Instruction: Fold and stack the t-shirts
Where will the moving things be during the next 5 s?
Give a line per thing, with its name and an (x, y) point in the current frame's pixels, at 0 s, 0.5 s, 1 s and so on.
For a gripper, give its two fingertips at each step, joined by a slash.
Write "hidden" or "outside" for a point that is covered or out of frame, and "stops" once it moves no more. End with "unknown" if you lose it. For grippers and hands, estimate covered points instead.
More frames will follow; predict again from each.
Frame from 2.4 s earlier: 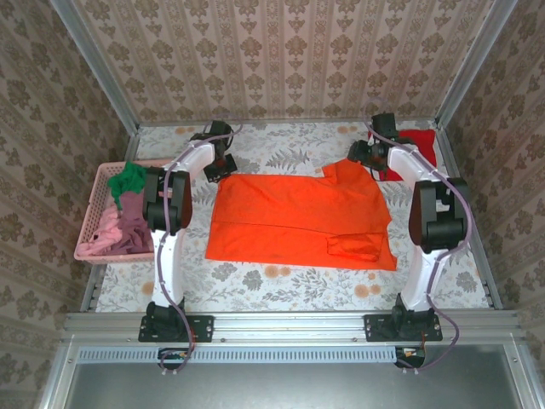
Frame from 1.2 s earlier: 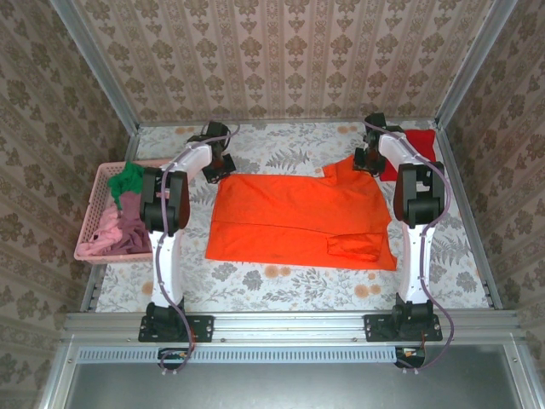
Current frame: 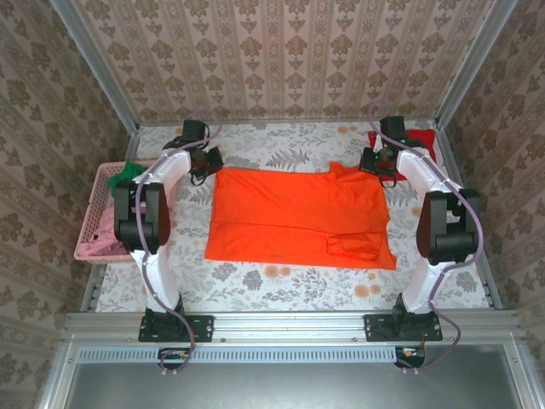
orange t-shirt: (302, 218) (302, 221) (302, 225) (302, 230) (301, 235) (301, 238) (301, 239) stops
robot's left gripper: (218, 168)/(218, 168) (216, 176)/(216, 176) (213, 188)/(213, 188) (211, 188)/(211, 188) (210, 199)/(210, 199) (209, 204)/(209, 204) (210, 212)/(210, 212) (212, 222)/(212, 222) (211, 217)/(211, 217) (217, 225)/(217, 225) (206, 230)/(226, 220)
robot's right gripper: (365, 167)/(365, 167) (370, 175)/(370, 175) (375, 191)/(375, 191) (379, 208)/(379, 208) (382, 222)/(382, 222) (384, 234)/(384, 234) (382, 245)/(382, 245) (381, 250)/(381, 250) (386, 235)/(386, 235) (386, 237)/(386, 237) (375, 229)/(395, 234)

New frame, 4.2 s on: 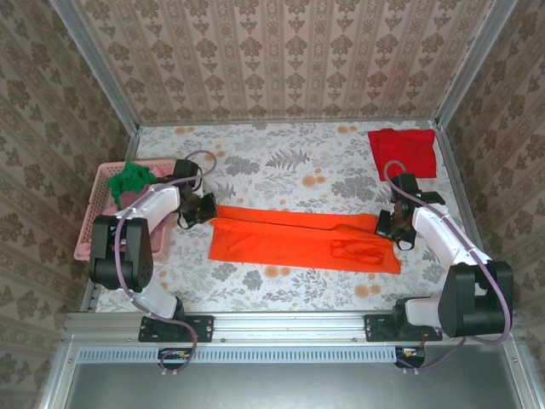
orange t-shirt: (304, 239) (305, 240) (306, 240) (307, 240) (305, 245) (304, 249) (303, 253) (303, 253) (296, 229) (286, 206) (282, 204)
robot's left gripper: (214, 217)/(214, 217) (215, 231)/(219, 230) (211, 217)/(236, 205) (233, 222)/(257, 210) (231, 231)/(254, 219) (230, 231)/(251, 217) (230, 230)/(250, 215) (230, 230)/(250, 215) (230, 231)/(250, 216) (231, 249)/(254, 235) (229, 225)/(252, 214)
robot's right gripper: (386, 236)/(386, 236) (383, 237)/(388, 239) (358, 221)/(379, 225) (334, 227)/(345, 228) (331, 228)/(346, 229) (283, 234)/(293, 232) (280, 251)/(289, 250) (328, 240)/(344, 244) (325, 203)/(341, 209) (293, 151)/(307, 158) (299, 156)/(314, 162)

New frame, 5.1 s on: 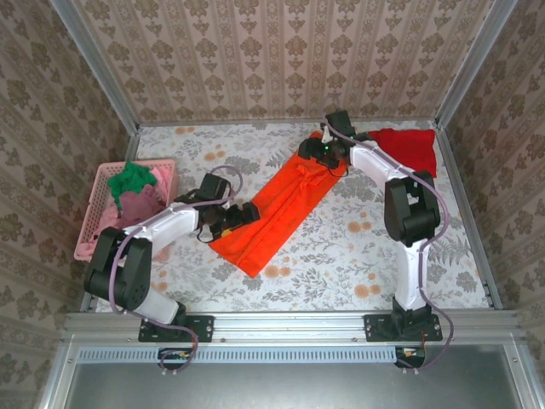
orange t-shirt: (281, 204) (280, 204) (280, 202) (283, 199) (285, 198) (282, 200) (281, 201) (281, 202) (284, 205) (288, 203) (292, 188)
robot's left gripper: (232, 230)/(256, 219) (245, 234)/(269, 224) (227, 228)/(251, 219) (246, 241)/(269, 237) (267, 247)/(290, 245) (240, 224)/(263, 220) (213, 208)/(237, 205) (199, 209)/(224, 204) (200, 210)/(224, 206) (215, 195)/(241, 202) (218, 192)/(241, 212)
robot's right gripper: (302, 154)/(318, 160) (311, 165)/(325, 172) (307, 163)/(321, 170) (298, 150)/(311, 156) (286, 146)/(298, 152) (291, 153)/(305, 159) (266, 236)/(277, 218) (265, 272)/(266, 251) (270, 265)/(270, 264) (294, 256)/(294, 255) (294, 208)/(294, 208)

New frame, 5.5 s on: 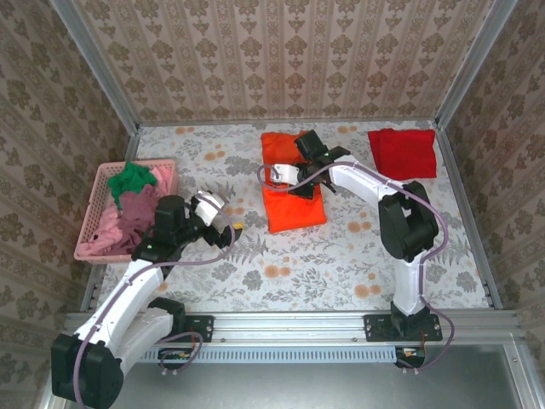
robot's right gripper: (290, 189)/(290, 189) (290, 192)/(290, 191) (292, 191)/(292, 191) (292, 190)/(292, 190) (295, 188)/(295, 188) (293, 185)/(293, 185) (291, 189)/(295, 173) (296, 192)/(301, 172) (305, 187)/(311, 167) (312, 174)/(321, 155) (296, 221)/(296, 200)

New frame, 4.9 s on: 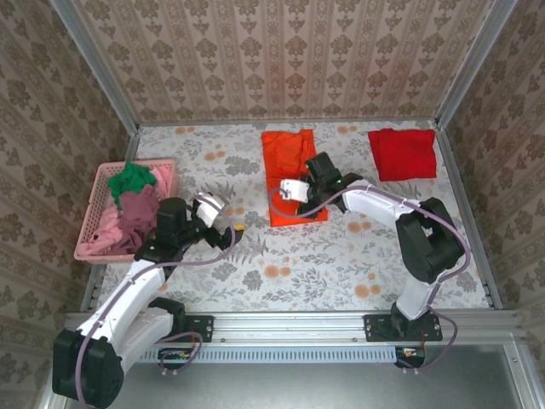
orange t-shirt: (294, 179) (293, 179) (295, 184) (299, 194) (301, 199) (300, 199) (300, 197) (302, 205) (304, 211) (304, 210) (304, 205)
robot's left gripper: (221, 204)/(242, 225) (225, 204)/(245, 227) (225, 204)/(245, 226) (232, 204)/(252, 224) (231, 203)/(251, 224) (229, 203)/(250, 223) (229, 203)/(249, 223) (227, 191)/(252, 197) (260, 209)/(274, 203) (274, 203)/(278, 201) (275, 203)/(275, 202)
robot's right gripper: (298, 209)/(301, 187) (297, 228)/(297, 211) (297, 220)/(297, 219) (301, 246)/(301, 235) (302, 254)/(301, 241) (300, 253)/(299, 245) (299, 242)/(299, 242) (307, 260)/(307, 260) (304, 241)/(304, 241) (306, 238)/(306, 238) (303, 223)/(303, 223)

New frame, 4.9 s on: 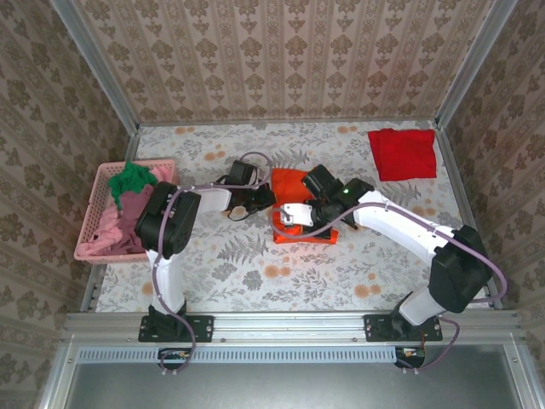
orange t-shirt: (304, 206) (303, 201) (301, 195) (300, 193) (299, 192) (298, 191) (297, 189) (296, 190) (296, 216) (296, 223) (295, 221)
robot's left gripper: (275, 203)/(276, 203) (275, 203)/(275, 203) (275, 203)/(275, 203) (275, 203)/(275, 203) (275, 203)/(275, 203) (273, 203)/(276, 201) (254, 209)/(267, 201) (271, 195)/(278, 190) (274, 217)/(276, 215) (263, 213)/(276, 207) (271, 211)/(271, 211)
robot's right gripper: (304, 229)/(304, 229) (300, 189)/(300, 189) (295, 173)/(295, 173) (294, 168)/(294, 168) (287, 171)/(287, 168) (285, 168)/(296, 146) (309, 166)/(327, 162) (307, 183)/(316, 183) (312, 212)/(319, 213) (313, 201)/(329, 204) (316, 201)/(316, 201)

